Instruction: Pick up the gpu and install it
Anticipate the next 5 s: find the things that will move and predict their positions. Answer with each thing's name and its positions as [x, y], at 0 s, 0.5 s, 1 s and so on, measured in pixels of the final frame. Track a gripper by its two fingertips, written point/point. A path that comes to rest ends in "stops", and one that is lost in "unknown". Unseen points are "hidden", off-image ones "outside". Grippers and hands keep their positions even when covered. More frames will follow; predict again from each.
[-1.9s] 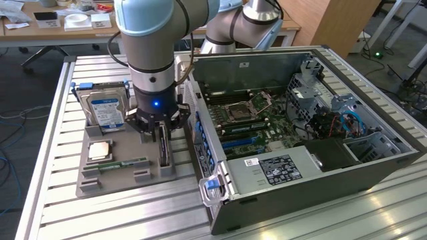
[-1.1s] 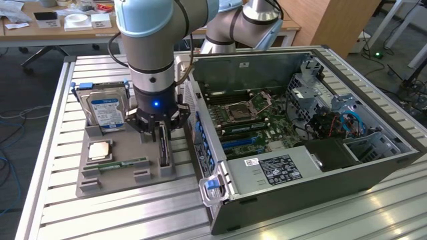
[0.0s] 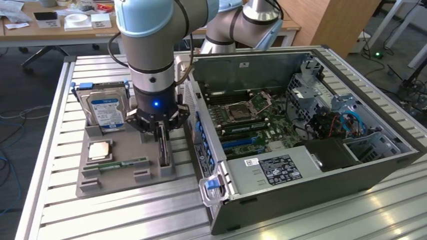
graphics card: [163, 141] [163, 141] [163, 141] [163, 141] [163, 141] [163, 141] [163, 141] [163, 140] [162, 137] [162, 132] [161, 126]
gripper: [168, 138]/[156, 140] [167, 139]/[157, 140] [167, 139]/[157, 140] [166, 139]/[157, 140] [165, 139]/[158, 140] [165, 139]/[158, 140] [165, 139]/[158, 140] [165, 138]/[158, 139] [165, 136]/[158, 136] [165, 130]/[157, 131] [164, 124]/[156, 125]

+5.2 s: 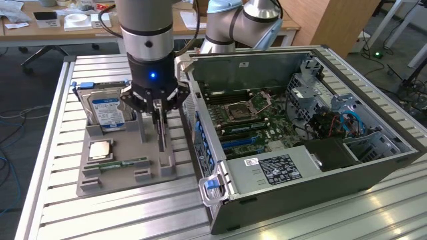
graphics card: [161, 123] [160, 116] [159, 107] [158, 99] [157, 91] [157, 85] [161, 79] [165, 74] stops
gripper: [164, 121]/[156, 122] [163, 114]/[155, 115] [163, 107]/[154, 108] [162, 99]/[153, 100] [161, 91]/[153, 92] [161, 85]/[152, 86] [160, 76]/[151, 76] [169, 75]/[159, 75] stops

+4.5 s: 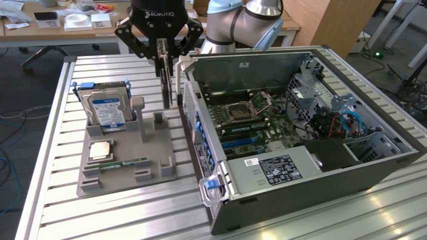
graphics card: [165, 73] [165, 71] [166, 70] [169, 70] [172, 70] [176, 69] [183, 69] [188, 68] [193, 68] [196, 68] [199, 68]
gripper: [169, 74]/[159, 75] [169, 72]/[159, 72] [169, 71]/[159, 72] [169, 71]/[160, 72] [172, 71]/[163, 71] [178, 70]/[169, 71] [185, 70]/[175, 70] [191, 69]/[182, 70] [194, 69]/[185, 69] [197, 69]/[188, 69] [201, 68]/[192, 69]

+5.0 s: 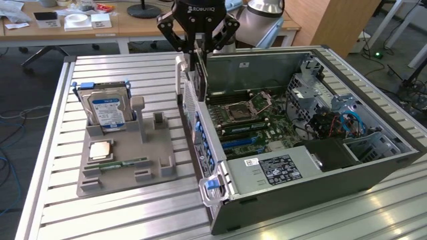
graphics card: [199, 68] [204, 68] [208, 67] [212, 67] [216, 67] [219, 67] [222, 67] [224, 66] [226, 66] [228, 66] [230, 66]
gripper: [201, 68]/[192, 69] [205, 68]/[196, 68] [208, 68]/[199, 68] [212, 67]/[204, 68] [216, 67]/[207, 67] [219, 67]/[210, 67] [222, 66]/[213, 67] [224, 66]/[215, 66] [226, 66]/[218, 66] [228, 66]/[219, 66] [229, 65]/[221, 66]

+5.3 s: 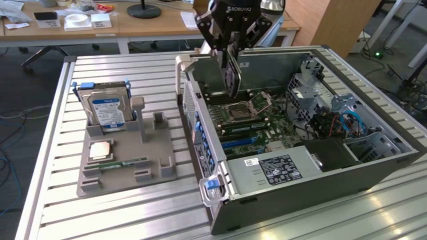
graphics card: [231, 66] [233, 66] [236, 65] [239, 65] [242, 65] [245, 64] [248, 64] [250, 64] [253, 63] [255, 63] [258, 63]
gripper: [230, 65]/[222, 66] [232, 65]/[224, 66] [235, 65]/[226, 65] [238, 65]/[230, 65] [241, 64]/[233, 65] [244, 64]/[236, 64] [246, 64]/[239, 64] [248, 63]/[241, 64] [251, 63]/[244, 64] [254, 63]/[246, 63] [257, 63]/[249, 63]

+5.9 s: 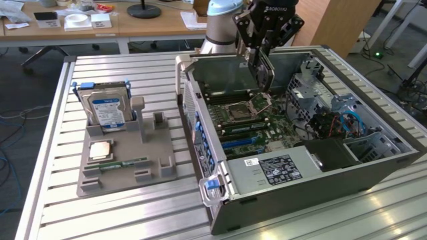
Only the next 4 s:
graphics card: [262, 63] [264, 63] [267, 63] [271, 62] [275, 62] [278, 62] [280, 61] [282, 61] [283, 61]
gripper: [260, 62]/[253, 63] [261, 62]/[253, 63] [265, 62]/[258, 62] [269, 62]/[262, 62] [273, 61]/[265, 61] [276, 61]/[269, 61] [279, 60]/[271, 61] [280, 60]/[273, 60] [282, 60]/[275, 60]

